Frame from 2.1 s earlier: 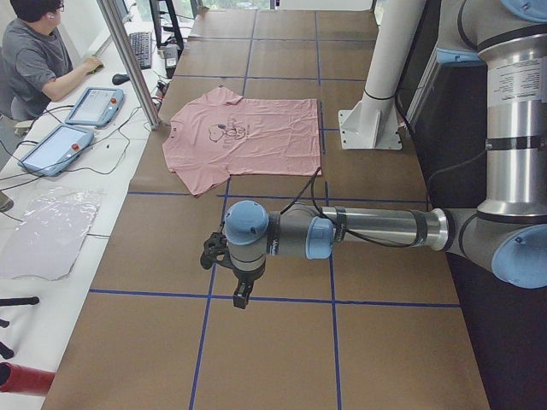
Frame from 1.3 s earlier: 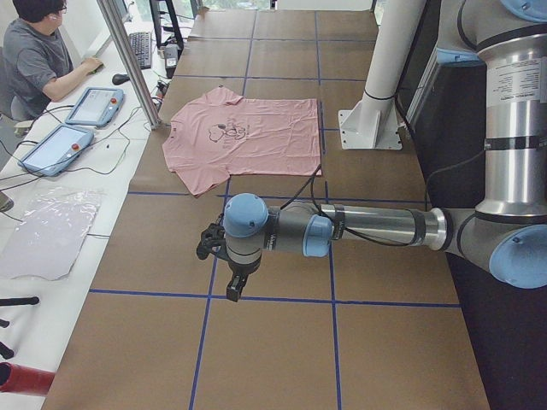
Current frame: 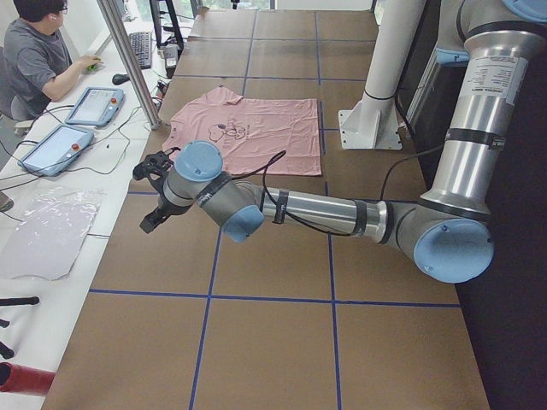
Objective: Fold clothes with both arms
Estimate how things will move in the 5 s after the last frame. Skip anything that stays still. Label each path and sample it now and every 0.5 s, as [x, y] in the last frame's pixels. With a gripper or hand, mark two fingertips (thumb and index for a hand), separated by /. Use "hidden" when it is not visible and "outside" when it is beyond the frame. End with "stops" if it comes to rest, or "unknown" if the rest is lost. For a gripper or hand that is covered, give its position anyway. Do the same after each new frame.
robot's left gripper: [149, 222]/[173, 201] [165, 197]/[186, 178] [172, 194]/[192, 175] stops
robot's right gripper: [231, 15]/[230, 9] [220, 47]/[220, 40] [214, 73]/[216, 65] [217, 85]/[219, 79] [218, 87]/[219, 82] [218, 88]/[220, 83] [219, 90]/[221, 85] [220, 89]/[220, 87] [217, 86]/[217, 85] [214, 95]/[214, 94] [212, 103]/[213, 102]

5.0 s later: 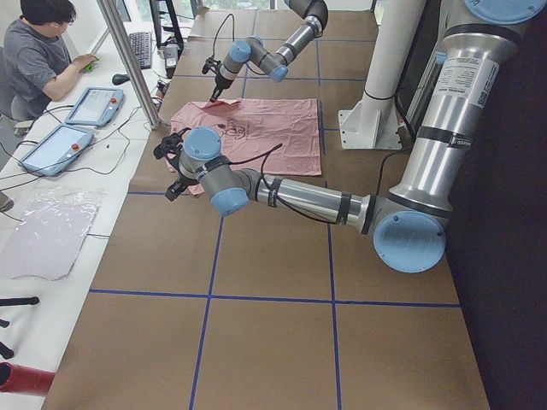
robot's left gripper: [174, 195]/[194, 177] [176, 194]/[195, 176] [183, 185]/[195, 167] [183, 188]/[190, 173] [186, 194]/[191, 182] [189, 197]/[193, 187] [193, 197]/[197, 189] [196, 192]/[196, 192] [196, 170]/[196, 170] [202, 150]/[202, 150] [203, 150]/[203, 150]
robot's right gripper: [212, 103]/[213, 102] [207, 101]/[211, 91] [204, 68]/[204, 58] [213, 45]/[211, 38] stops

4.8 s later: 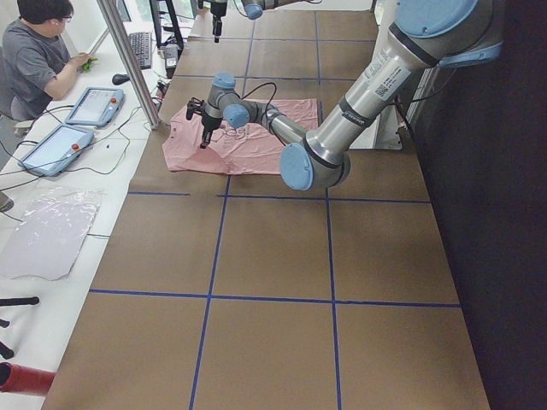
person's right hand: [86, 56]/[92, 56] [86, 56]/[92, 56] [79, 47]/[85, 46] [70, 37]/[76, 35] [70, 34]/[76, 33] [82, 46]/[89, 47] [95, 59]/[102, 62] stops
robot's left gripper: [203, 149]/[203, 148] [204, 147]/[205, 143] [219, 136]/[224, 121] [247, 134]/[252, 116] [283, 144]/[284, 125] [310, 162]/[308, 149] [314, 173]/[312, 162] [314, 177]/[313, 166] [316, 176]/[314, 169] [315, 170]/[315, 170] [316, 166]/[316, 166]
robot's right gripper: [217, 44]/[215, 37] [216, 44]/[214, 37] [222, 45]/[220, 39] [260, 63]/[260, 57] [299, 81]/[301, 75] [313, 89]/[314, 82] [313, 89]/[315, 82] [314, 89]/[315, 83] [314, 89]/[315, 83] [313, 91]/[314, 84] [311, 98]/[313, 90]

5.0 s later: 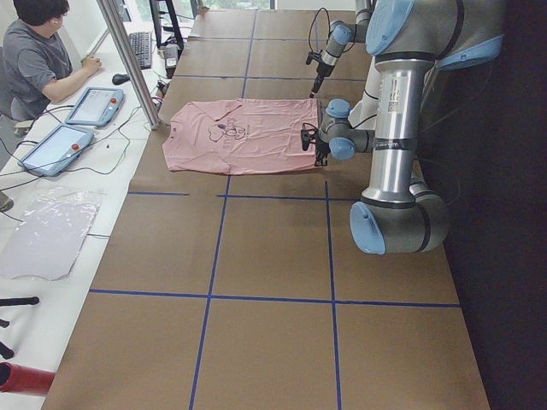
pink printed T-shirt: [243, 137] [243, 137] [243, 137] [242, 136] [242, 136] [248, 133] [259, 127] [263, 126] [259, 128] [253, 130] [247, 132]
robot's left gripper: [316, 166]/[316, 166] [316, 165]/[316, 164] [316, 165]/[316, 164] [316, 164]/[316, 164] [316, 163]/[316, 163] [318, 151]/[318, 151] [327, 108]/[327, 108] [316, 102]/[316, 101] [283, 119]/[283, 119] [251, 134]/[251, 133] [225, 152]/[225, 152]
robot's right gripper: [311, 98]/[313, 91] [311, 102]/[313, 96] [312, 104]/[313, 98] [312, 104]/[314, 99] [312, 102]/[313, 102] [312, 93]/[312, 92] [319, 55]/[319, 55] [314, 52]/[314, 52] [279, 62]/[279, 62] [251, 71]/[251, 71] [224, 86]/[224, 86]

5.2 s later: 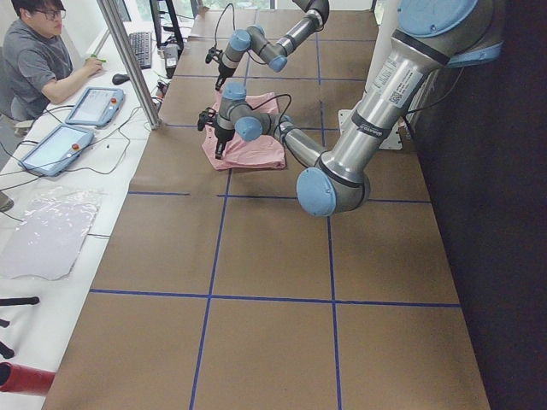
pink printed T-shirt: [244, 133] [244, 133] [244, 133] [244, 133] [244, 133] [244, 133] [239, 143] [232, 150] [222, 156] [213, 161] [208, 164]
robot's left gripper: [218, 160]/[218, 159] [207, 164]/[212, 153] [231, 159]/[237, 143] [268, 162]/[270, 148] [277, 164]/[278, 153] [281, 163]/[281, 162] [267, 175]/[267, 175] [213, 186]/[213, 186] [166, 186]/[166, 186] [156, 191]/[161, 186] [154, 189]/[168, 175]
robot's right gripper: [217, 91]/[217, 91] [211, 94]/[214, 85] [215, 89]/[218, 78] [216, 87]/[219, 76] [217, 87]/[220, 76] [217, 87]/[220, 76] [217, 87]/[220, 76] [217, 87]/[220, 76] [216, 86]/[220, 76] [215, 88]/[220, 79] [219, 109]/[225, 102]

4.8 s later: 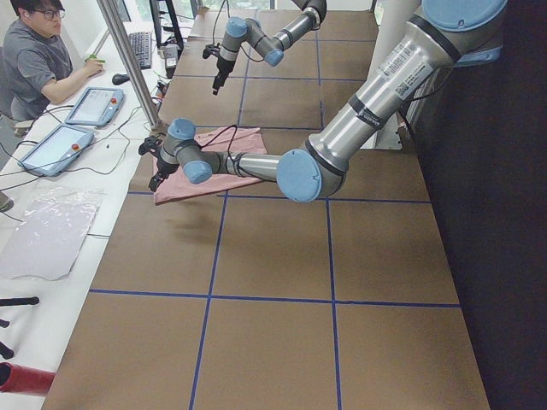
pink printed T-shirt: [208, 164] [208, 164] [208, 164] [208, 164] [208, 164] [208, 164] [208, 164] [209, 162] [238, 145] [249, 139] [258, 135]
robot's left gripper: [154, 190]/[165, 179] [155, 188]/[168, 174] [155, 187]/[169, 173] [156, 188]/[170, 173] [157, 188]/[170, 173] [157, 187]/[171, 173] [157, 187]/[171, 173] [157, 187]/[171, 173] [157, 184]/[171, 170] [159, 180]/[173, 166] [191, 167]/[200, 151]
robot's right gripper: [215, 97]/[222, 89] [225, 119]/[231, 112] [236, 131]/[241, 123] [240, 133]/[244, 127] [242, 135]/[246, 129] [243, 135]/[247, 129] [245, 133]/[245, 132] [247, 128]/[247, 128] [265, 113]/[265, 113] [292, 108]/[292, 108] [298, 109]/[298, 109]

